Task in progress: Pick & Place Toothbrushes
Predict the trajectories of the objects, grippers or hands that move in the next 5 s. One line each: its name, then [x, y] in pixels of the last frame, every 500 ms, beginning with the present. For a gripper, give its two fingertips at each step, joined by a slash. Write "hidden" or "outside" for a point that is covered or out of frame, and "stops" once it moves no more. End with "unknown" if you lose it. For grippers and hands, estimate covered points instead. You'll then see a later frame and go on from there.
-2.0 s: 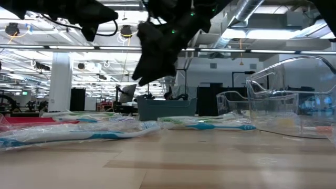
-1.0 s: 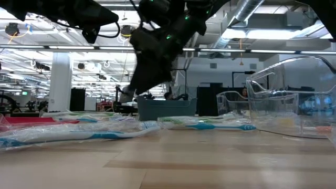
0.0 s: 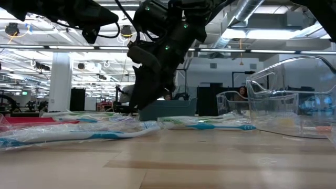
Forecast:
robot's left gripper: [118, 19]/[118, 19] [118, 19]/[118, 19] [118, 19]/[118, 19] [118, 26]/[118, 26] [118, 26]/[118, 26] [116, 25]/[116, 25] [117, 28]/[117, 28] [117, 36]/[117, 36] [115, 34]/[115, 34] [120, 54]/[120, 54] [123, 56]/[123, 56]
robot's right gripper: [132, 105]/[139, 108] [132, 105]/[139, 108] [132, 105]/[139, 107] [130, 105]/[136, 107] [129, 105]/[135, 107] [127, 104]/[133, 106] [124, 102]/[129, 103] [123, 102]/[127, 103] [123, 111]/[127, 112] [98, 89]/[102, 91] [110, 127]/[110, 123]

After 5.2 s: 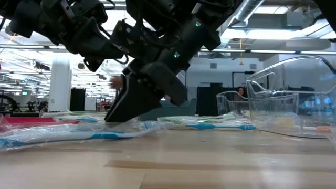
wrapped purple and white toothbrush: [87, 127] [87, 127] [87, 127] [87, 127] [88, 127] [88, 126] [88, 126] [87, 126] [87, 106] [95, 67] [108, 33]
wrapped blue and white toothbrush: [78, 135] [78, 135] [78, 135] [78, 135] [80, 135] [82, 135] [82, 135] [82, 135] [85, 135] [88, 134] [88, 134]
robot's left gripper: [122, 55]/[122, 55] [122, 55]/[122, 55] [108, 68]/[108, 68] [94, 80]/[94, 80] [85, 79]/[85, 79] [92, 107]/[92, 107] [86, 115]/[84, 113] [87, 131]/[86, 134] [88, 122]/[88, 122] [109, 60]/[109, 60] [116, 7]/[116, 7]
robot's right gripper: [108, 124]/[107, 120] [106, 124]/[106, 119] [104, 123]/[104, 117] [106, 123]/[107, 118] [122, 133]/[123, 129] [126, 95]/[127, 91] [139, 99]/[140, 94] [141, 96]/[142, 93] [143, 99]/[143, 96] [141, 103]/[141, 101] [130, 11]/[132, 13]

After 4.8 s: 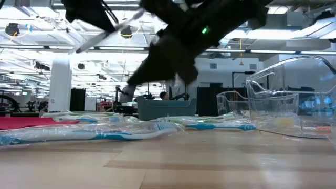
wrapped purple and white toothbrush: [108, 33] hidden hidden hidden hidden hidden hidden hidden hidden hidden [215, 44]
robot's left gripper: [113, 29]/[113, 29] outside outside outside outside outside outside outside outside outside outside
robot's right gripper: [127, 80]/[129, 78] outside outside outside outside outside outside outside outside outside [216, 47]/[216, 47]

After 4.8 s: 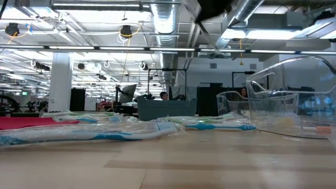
wrapped purple and white toothbrush: [202, 28] [234, 67] [246, 93] [255, 104] [257, 109] [257, 112] stops
robot's right gripper: [198, 25]/[198, 25] [224, 66]/[224, 66] [241, 90]/[241, 90] [250, 97]/[250, 97] [250, 99]/[252, 97] [242, 92]/[246, 89] [220, 63]/[224, 62] [205, 48]/[208, 49] outside outside outside

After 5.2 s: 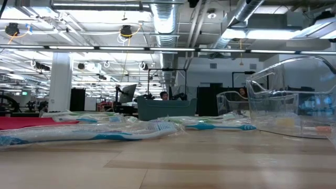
wrapped green and white toothbrush: [195, 121] [195, 121] [195, 121] [195, 121] [195, 121] [202, 119] [201, 118] [188, 98] [159, 50] [128, 3] hidden
robot's left gripper: outside outside [162, 35]/[165, 31] [183, 81]/[186, 79] [190, 107]/[193, 105] [190, 120]/[193, 119] [190, 120]/[191, 119] [187, 101]/[187, 101] [158, 53]/[158, 52] outside outside

